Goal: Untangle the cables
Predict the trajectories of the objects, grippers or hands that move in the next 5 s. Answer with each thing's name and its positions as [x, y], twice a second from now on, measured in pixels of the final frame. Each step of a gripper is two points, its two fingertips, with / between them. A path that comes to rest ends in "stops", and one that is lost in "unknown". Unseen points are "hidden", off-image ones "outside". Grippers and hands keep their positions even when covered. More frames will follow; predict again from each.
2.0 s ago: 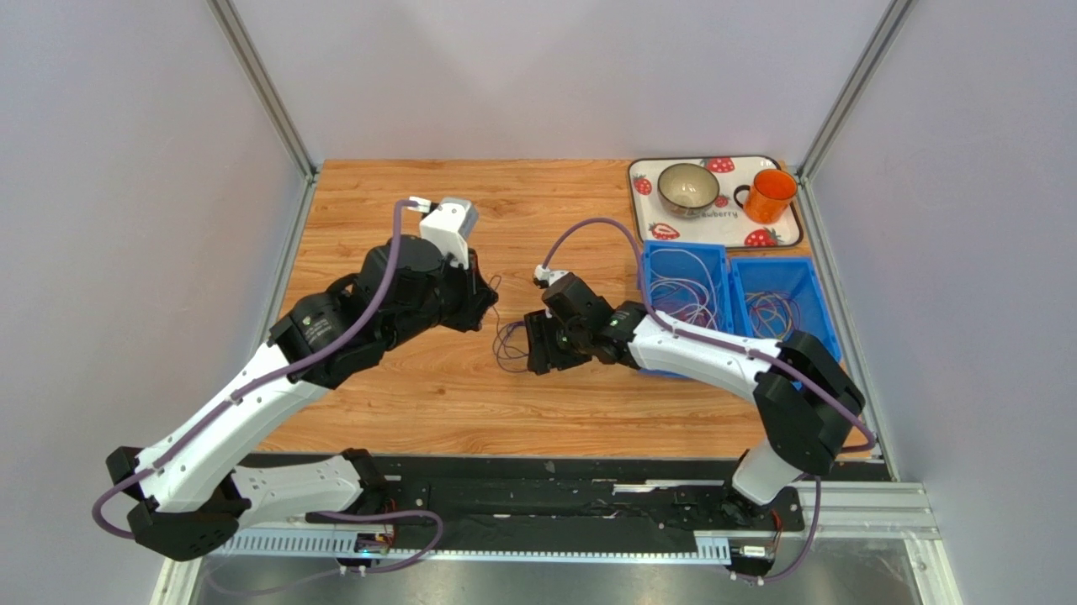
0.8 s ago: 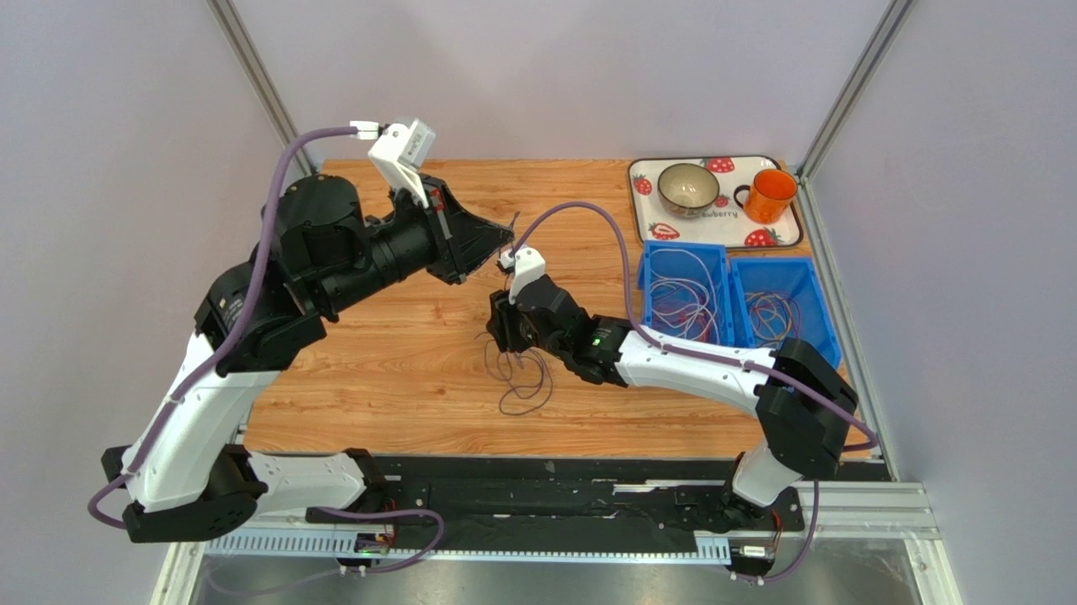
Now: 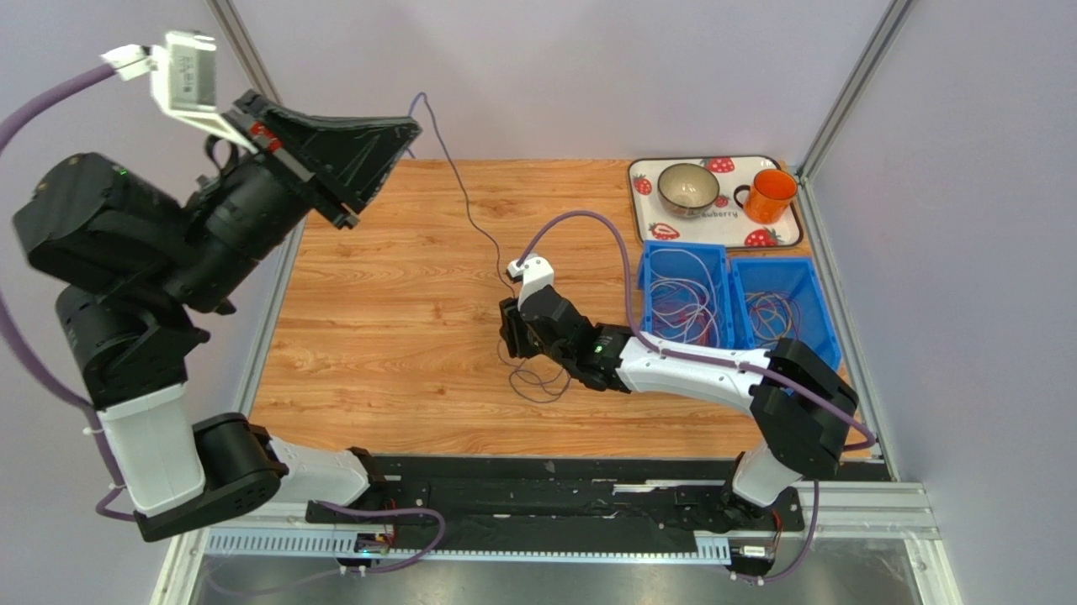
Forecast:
long dark blue cable: [485, 261] [461, 254] [455, 275] [471, 319] [484, 344] [491, 346] [490, 350] [490, 350] [490, 350] [490, 351] [512, 347]
coiled dark cable: [538, 378] [554, 383] [555, 382] [555, 382] [555, 382] [555, 382] [555, 382] [555, 382] [555, 382] [555, 382] [570, 373]
robot's left gripper: [415, 121]/[415, 121] [350, 127]/[350, 127] [350, 176]/[350, 176] [407, 206]/[407, 206] [430, 225]/[430, 225] [438, 248]/[438, 248] [439, 255]/[439, 255] [440, 258]/[440, 258] [438, 259]/[438, 259] [438, 261]/[438, 261] [449, 269]/[449, 269]
robot's right gripper: [503, 331]/[517, 325] [522, 352]/[543, 343] [535, 342]/[557, 333] [504, 347]/[546, 324] [495, 335]/[540, 315] [560, 359]/[604, 356] [538, 363]/[572, 361] [532, 368]/[555, 366] [537, 373]/[551, 372] [542, 370]/[542, 370] [577, 356]/[577, 356]

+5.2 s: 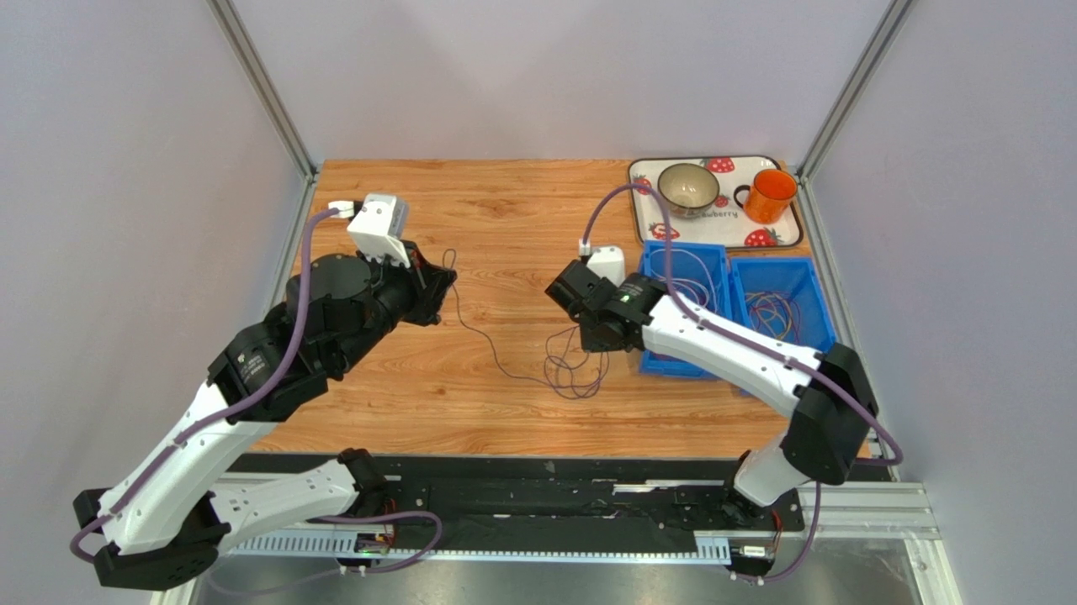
long dark blue cable: [522, 344] [537, 321] [543, 330] [585, 312] [718, 278] [803, 291] [823, 297] [819, 297] [812, 299] [806, 306] [798, 302]
coiled dark cable: [577, 370] [590, 332] [596, 326] stops
robot's left gripper: [453, 271]/[453, 271] [433, 286]/[433, 286] [451, 296]/[451, 296] [517, 290]/[517, 290] [674, 247]/[674, 247] [786, 257]/[786, 257] [827, 288]/[827, 288] [836, 286]/[836, 286] [840, 255]/[846, 265] [790, 292]/[814, 309] [732, 239]/[763, 249]
robot's right gripper: [603, 339]/[603, 339] [623, 273]/[623, 273] [604, 279]/[604, 279] [656, 262]/[656, 262] [766, 260]/[766, 260] [838, 276]/[838, 276] [879, 291]/[879, 291] [853, 293]/[853, 293] [856, 294]/[856, 294] [860, 297]/[860, 297] [844, 284]/[844, 284]

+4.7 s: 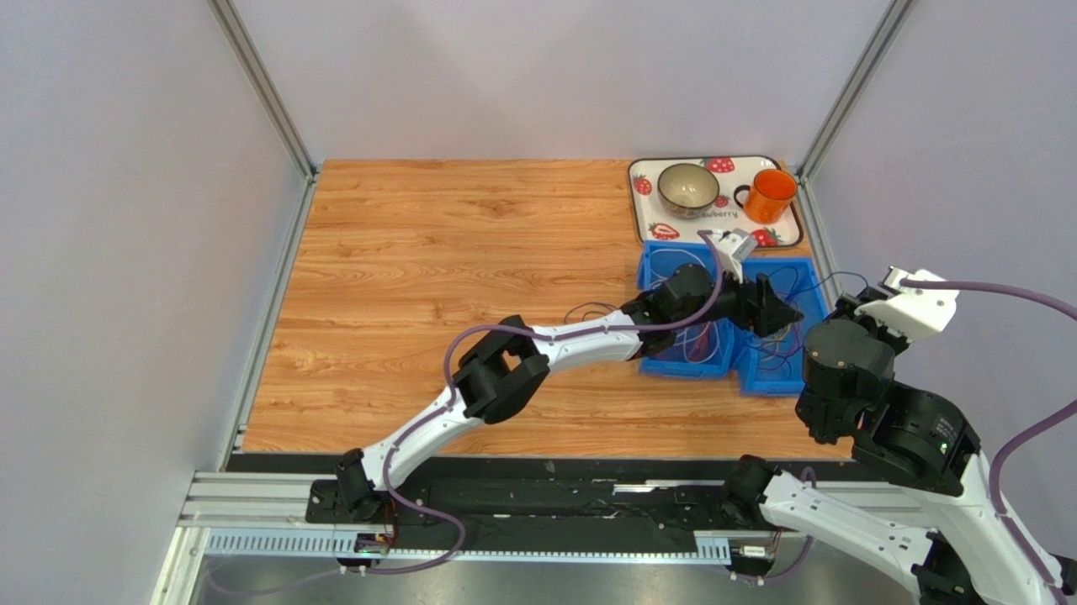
long dark blue cable: [804, 308] [793, 300] [778, 316] [784, 320] [789, 322] [786, 304] [779, 316] [775, 321] stops
robot's left gripper: [776, 294]/[802, 309] [716, 228]/[750, 239] [618, 283]/[655, 299] [544, 291]/[582, 311] [483, 313]/[523, 334] [447, 332]/[488, 352] [427, 345]/[467, 364] [419, 354]/[459, 373] stops
robot's right gripper: [860, 297]/[860, 297] [836, 277]/[836, 277] [833, 260]/[833, 260] [857, 252]/[857, 252] [915, 254]/[915, 254] [859, 250]/[859, 250] [824, 283]/[824, 283] [801, 272]/[819, 290] [765, 252]/[784, 265] [642, 277]/[662, 280] [581, 322]/[607, 319]

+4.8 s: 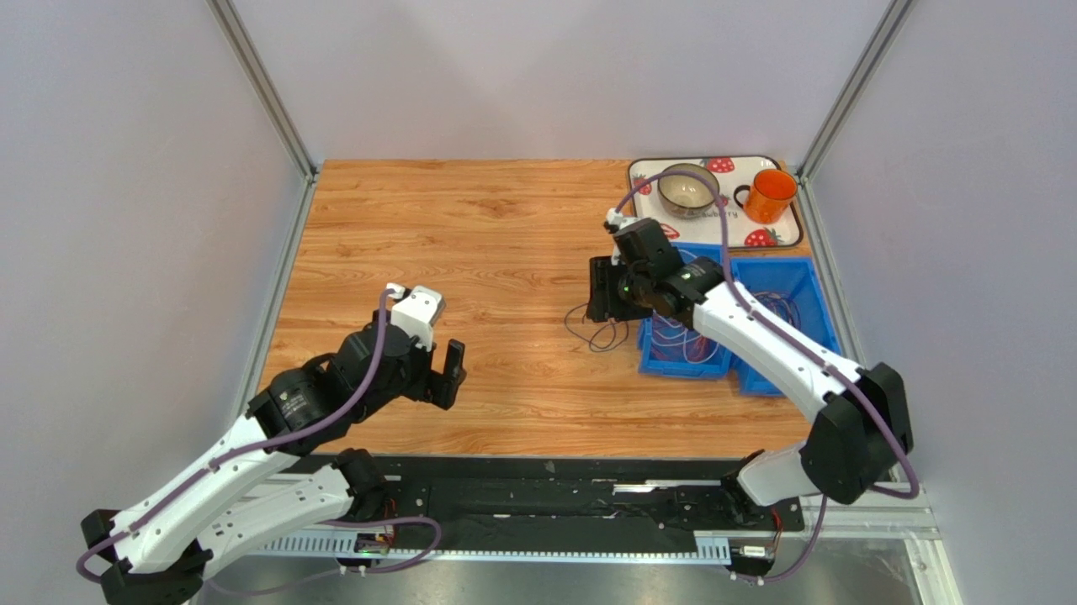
coiled dark cable: [596, 326] [596, 326] [596, 326] [596, 326] [598, 328] [588, 305] [578, 254] [591, 251] [599, 255] [601, 252] [633, 233]
robot's left gripper: [418, 352]/[464, 372] [416, 352]/[463, 371] [417, 353]/[463, 371] [417, 353]/[464, 372] [417, 353]/[464, 372] [416, 352]/[463, 371] [415, 352]/[461, 370] [460, 342]/[500, 359] [551, 298]/[587, 316] [586, 283]/[589, 285] [555, 279]/[555, 279]
robot's right gripper: [591, 312]/[614, 310] [580, 326]/[601, 321] [575, 331]/[595, 326] [574, 336]/[589, 332] [581, 336]/[581, 336] [564, 270]/[564, 270] [574, 233]/[574, 233] [583, 228]/[583, 228] [595, 230]/[595, 230] [604, 231]/[604, 231] [636, 213]/[636, 213]

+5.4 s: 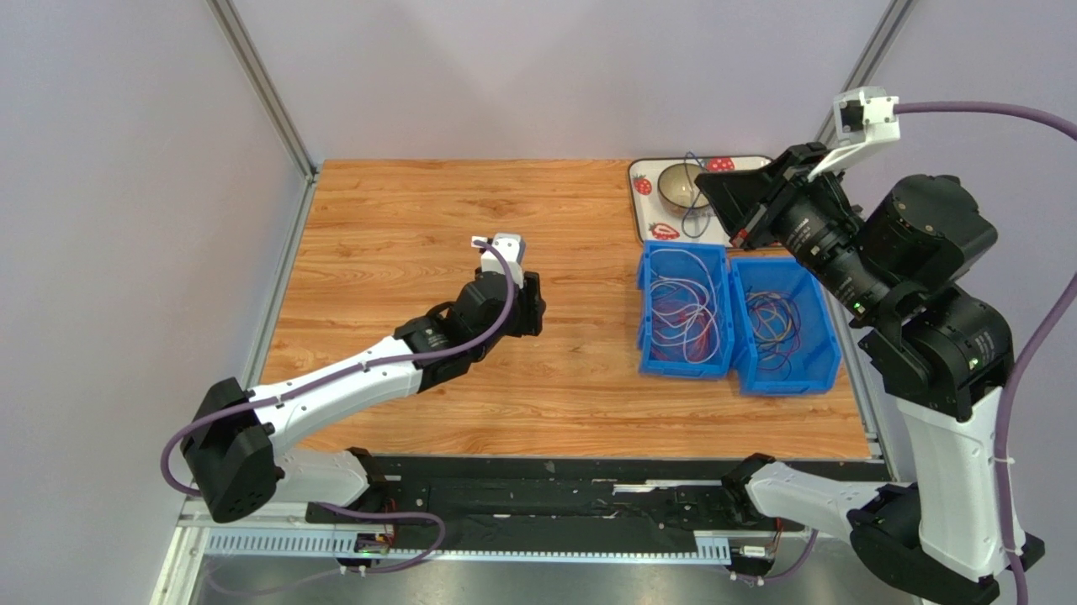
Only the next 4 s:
coiled dark cable: [695, 198] [738, 213] [768, 288] [776, 311] [774, 320] [768, 322] stops
robot's left gripper: [517, 300]/[543, 303] [470, 315]/[498, 321] [356, 336]/[390, 342] [341, 334]/[374, 341] [344, 322]/[379, 329] [334, 322]/[369, 329] [328, 323]/[364, 329] [331, 321]/[367, 327] [339, 310]/[384, 314]
robot's right gripper: [700, 174]/[700, 174] [745, 189]/[745, 189] [778, 225]/[778, 225] [824, 251]/[824, 251] [804, 279]/[804, 279] [776, 279]/[797, 289] [753, 248]/[802, 277] [715, 263]/[764, 287] [705, 299]/[752, 321]

